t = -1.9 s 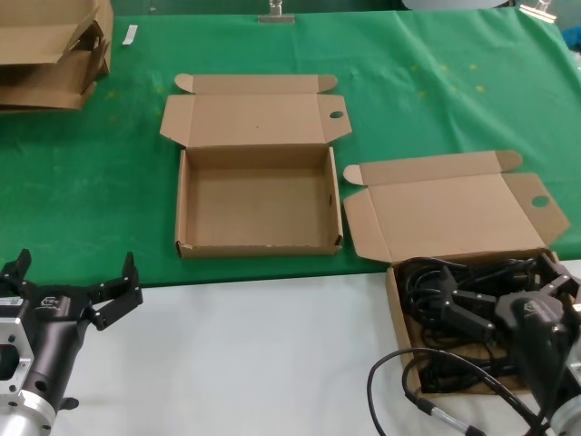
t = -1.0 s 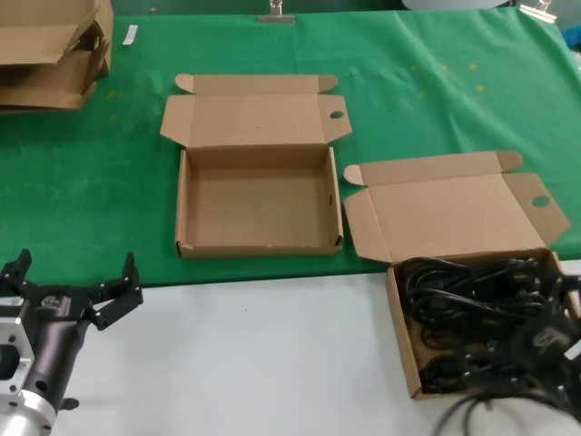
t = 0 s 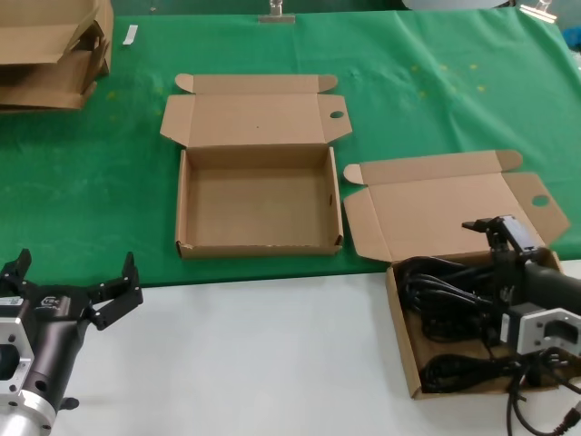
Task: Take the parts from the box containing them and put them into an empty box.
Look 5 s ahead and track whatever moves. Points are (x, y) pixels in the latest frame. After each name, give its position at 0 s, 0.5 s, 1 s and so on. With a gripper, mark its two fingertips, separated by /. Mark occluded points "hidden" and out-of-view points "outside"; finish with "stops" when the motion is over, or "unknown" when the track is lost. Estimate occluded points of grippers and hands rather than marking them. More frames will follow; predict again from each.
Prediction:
bundled black power cord: (468, 299) (471, 307) (478, 313) (481, 307) (466, 278) (383, 224) (282, 179) (244, 176) (216, 212) (205, 217) (204, 216)
right gripper: (458, 310)/(463, 225) (461, 326)/(466, 243) (478, 327)/(484, 269) (486, 313)/(488, 297) (472, 287)/(475, 271) (392, 233)/(395, 218) (290, 187)/(293, 173) (257, 180)/(260, 160) (264, 196)/(273, 151) (349, 197)/(385, 129) (372, 214)/(425, 140)

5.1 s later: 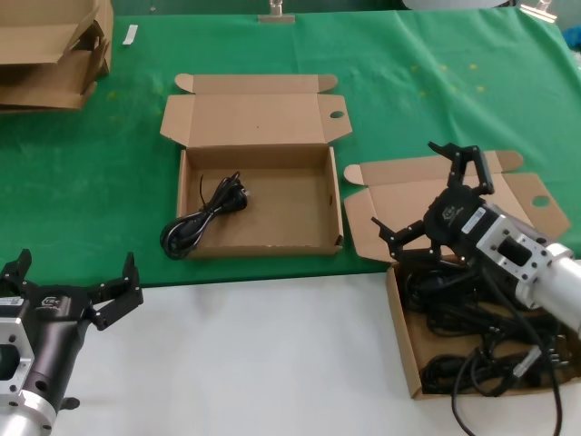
right gripper: (372, 218)/(428, 144) (383, 233)/(452, 170) (399, 246)/(480, 198) (422, 261)/(510, 227) (448, 270)/(544, 256) stops

